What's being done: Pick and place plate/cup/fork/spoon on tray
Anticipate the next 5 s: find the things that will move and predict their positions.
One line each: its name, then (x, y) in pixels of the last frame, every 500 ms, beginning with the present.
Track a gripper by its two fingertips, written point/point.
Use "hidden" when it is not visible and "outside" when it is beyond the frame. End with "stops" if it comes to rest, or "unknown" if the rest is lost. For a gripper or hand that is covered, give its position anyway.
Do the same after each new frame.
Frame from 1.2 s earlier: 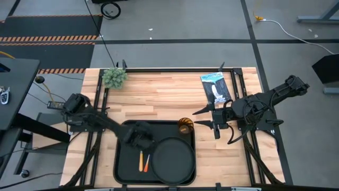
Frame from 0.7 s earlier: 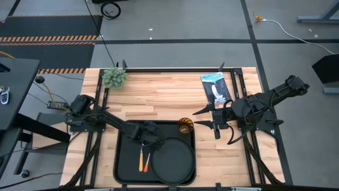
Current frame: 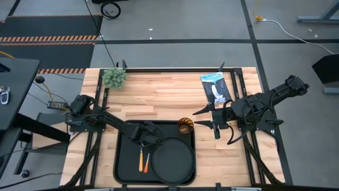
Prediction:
robot's left gripper: (149, 135)/(152, 139) (147, 136)/(150, 139) (147, 132)/(150, 136) (150, 133)/(152, 137) (160, 126)/(160, 131) (167, 126)/(165, 130) (159, 119)/(158, 123) (148, 116)/(148, 119) (137, 117)/(137, 120) (135, 119)/(135, 121) (132, 110)/(132, 112)
robot's right gripper: (194, 122)/(193, 115) (194, 122)/(193, 115) (194, 122)/(193, 115) (198, 125)/(197, 118) (204, 123)/(203, 117) (210, 116)/(209, 111) (215, 111)/(214, 109) stops

